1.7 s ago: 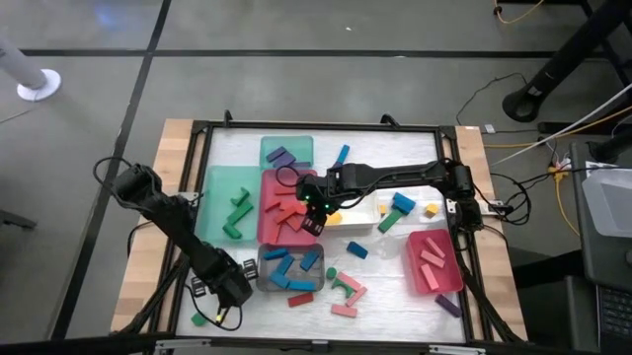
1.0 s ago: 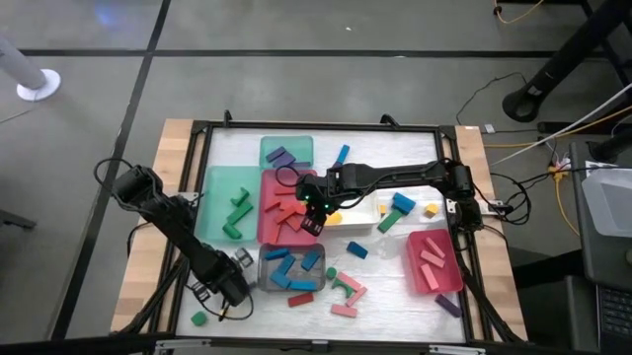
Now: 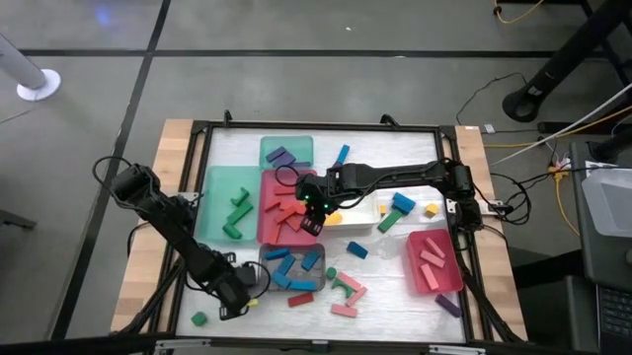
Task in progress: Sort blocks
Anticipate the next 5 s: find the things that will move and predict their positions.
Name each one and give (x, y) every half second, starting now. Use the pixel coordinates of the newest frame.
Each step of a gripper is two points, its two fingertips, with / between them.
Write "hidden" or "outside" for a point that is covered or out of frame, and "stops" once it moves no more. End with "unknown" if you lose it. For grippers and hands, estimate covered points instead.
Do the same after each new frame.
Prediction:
purple rectangular block: hidden hidden hidden (257, 223) (280, 161) (288, 152) (292, 147) stops
robot's left gripper: (236, 288)/(237, 298) (238, 287)/(239, 293) (229, 291)/(228, 294) (255, 227)/(255, 229) (270, 156)/(272, 160) (275, 148)/(277, 153) (274, 147)/(277, 155) (267, 144)/(271, 153) (242, 147)/(246, 156) (238, 164)/(241, 173) (219, 230)/(214, 237)
robot's right gripper: (310, 218)/(315, 210) (319, 232)/(324, 223) (345, 264)/(348, 253) (343, 283)/(346, 271) (338, 284)/(346, 267) (332, 284)/(339, 266) (329, 277)/(335, 259) (329, 273)/(333, 263) (333, 278)/(337, 270) (316, 254)/(319, 245) (237, 207)/(240, 198)

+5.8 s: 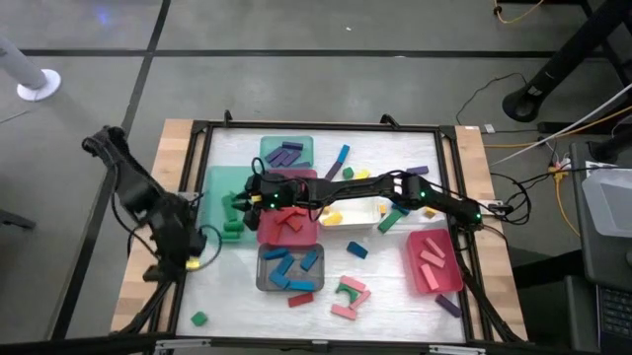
robot's left gripper: (184, 274)/(180, 282) (187, 300)/(183, 310) (196, 317)/(190, 326) (196, 316)/(188, 328) (192, 315)/(184, 330) (202, 312)/(193, 327) (204, 312)/(194, 325) (204, 308)/(194, 321) (198, 305)/(193, 313) (199, 301)/(195, 309) (225, 237)/(226, 246)
robot's right gripper: (233, 204)/(237, 196) (217, 191)/(221, 181) (215, 198)/(218, 188) (215, 202)/(217, 192) (215, 202)/(217, 192) (215, 202)/(217, 192) (215, 202)/(217, 192) (215, 203)/(217, 193) (215, 203)/(217, 193) (223, 198)/(225, 187) (276, 215)/(279, 205)

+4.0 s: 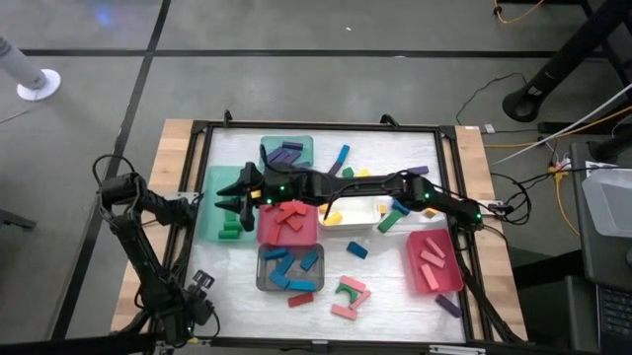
green cube: hidden hidden hidden (230, 193) (229, 185) (239, 180) hidden hidden hidden hidden hidden
robot's left gripper: (198, 305)/(193, 313) (199, 301)/(195, 309) (225, 237)/(226, 246) (228, 189)/(233, 196) (225, 182)/(230, 189) (228, 184)/(233, 194) (238, 186)/(243, 196) stops
robot's right gripper: (215, 203)/(217, 193) (223, 198)/(225, 187) (276, 215)/(279, 205) (333, 243)/(340, 233) (343, 250)/(348, 240) (356, 247)/(360, 237) (366, 251)/(371, 242) (354, 253)/(359, 244) (352, 252)/(357, 244) (351, 246)/(353, 243) (351, 249)/(352, 247)

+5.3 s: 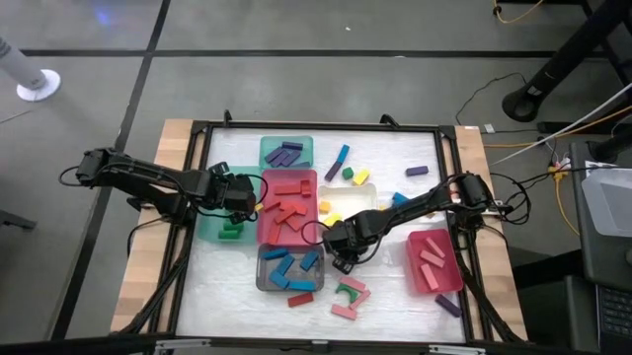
robot's right gripper: (350, 256)/(356, 248) (365, 259)/(374, 249) (354, 254)/(362, 244) (349, 249)/(357, 239) (347, 245)/(354, 235) (346, 249)/(351, 242) (347, 257)/(353, 248) (346, 257)/(353, 247) (341, 257)/(346, 251) (325, 253)/(330, 247) (296, 269)/(301, 261)

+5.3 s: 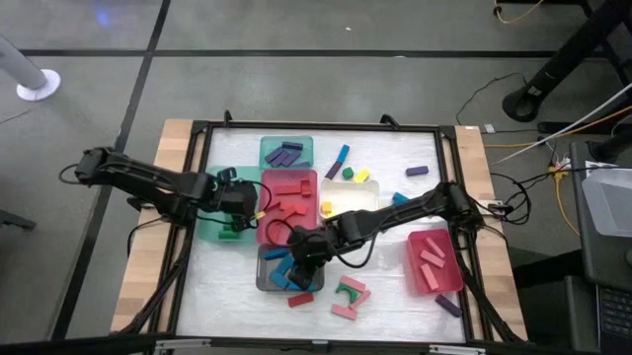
green arch block: (347, 291) (347, 291) (347, 291) hidden hidden hidden hidden hidden (234, 201) (238, 202) (244, 203)
robot's left gripper: (247, 193)/(250, 204) (261, 209)/(263, 220) (265, 224)/(265, 236) (265, 226)/(265, 238) (265, 225)/(265, 238) (265, 225)/(265, 238) (264, 224)/(264, 237) (252, 212)/(251, 224) (237, 200)/(235, 212) (234, 197)/(231, 209) (238, 201)/(236, 213)
robot's right gripper: (295, 272)/(300, 263) (296, 280)/(303, 267) (327, 316)/(334, 305) (344, 303)/(351, 291) (346, 299)/(353, 288) (349, 292)/(354, 285) (344, 288)/(346, 286) (341, 261)/(342, 259) (248, 209)/(249, 207) (240, 201)/(241, 199) (237, 199)/(243, 192)

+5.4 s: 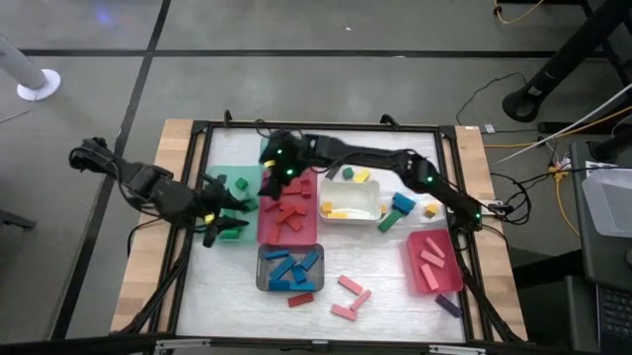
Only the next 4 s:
robot's left gripper: (250, 210)/(249, 222) (263, 220)/(262, 233) (271, 225)/(270, 238) (271, 225)/(270, 238) (271, 225)/(270, 238) (271, 225)/(270, 238) (271, 225)/(270, 238) (271, 225)/(270, 238) (281, 209)/(281, 222)
robot's right gripper: (257, 196)/(261, 190) (312, 222)/(316, 212) (338, 271)/(345, 261) (342, 291)/(350, 282) (347, 295)/(353, 285) (353, 290)/(359, 280) (354, 291)/(358, 282) (377, 276)/(380, 269) (399, 259)/(403, 252)

